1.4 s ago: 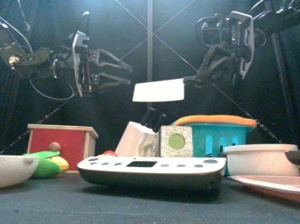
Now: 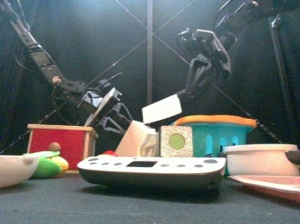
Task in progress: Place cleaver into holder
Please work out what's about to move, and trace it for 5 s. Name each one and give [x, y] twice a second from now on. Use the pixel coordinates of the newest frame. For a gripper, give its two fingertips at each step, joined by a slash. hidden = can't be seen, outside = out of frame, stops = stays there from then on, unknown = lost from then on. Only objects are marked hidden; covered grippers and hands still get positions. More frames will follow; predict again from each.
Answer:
white toy cleaver with black handle: [166, 107] [168, 112] [167, 114] [166, 114] [165, 114] [164, 113] [165, 113] [165, 114] [163, 115] [157, 117] [152, 120]
left gripper: [134, 124]/[127, 135] [134, 124]/[127, 135] [135, 124]/[129, 135] [136, 124]/[130, 134] [136, 123]/[131, 134] [137, 123]/[131, 134] [138, 122]/[133, 133] [142, 120]/[136, 130] stops
right gripper: [186, 93]/[191, 97] [187, 98]/[192, 102] [186, 99]/[191, 102] [185, 99]/[190, 102] [184, 99]/[188, 102] [182, 97]/[187, 101] [184, 95]/[189, 99] [185, 97]/[190, 100] [180, 97]/[185, 101] [169, 96]/[174, 100] [158, 97]/[163, 103]

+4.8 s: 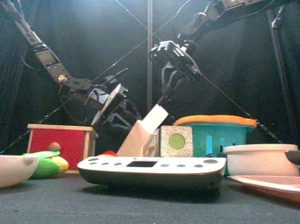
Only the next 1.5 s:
white toy cleaver with black handle: [154, 118] [149, 123] [142, 126] [141, 126]
left gripper: [143, 121]/[136, 131] [144, 121]/[138, 131] [142, 114]/[135, 123] [134, 97]/[129, 106]
right gripper: [163, 96]/[167, 100] [151, 100]/[158, 107] [150, 100]/[158, 110] [160, 85]/[168, 94]

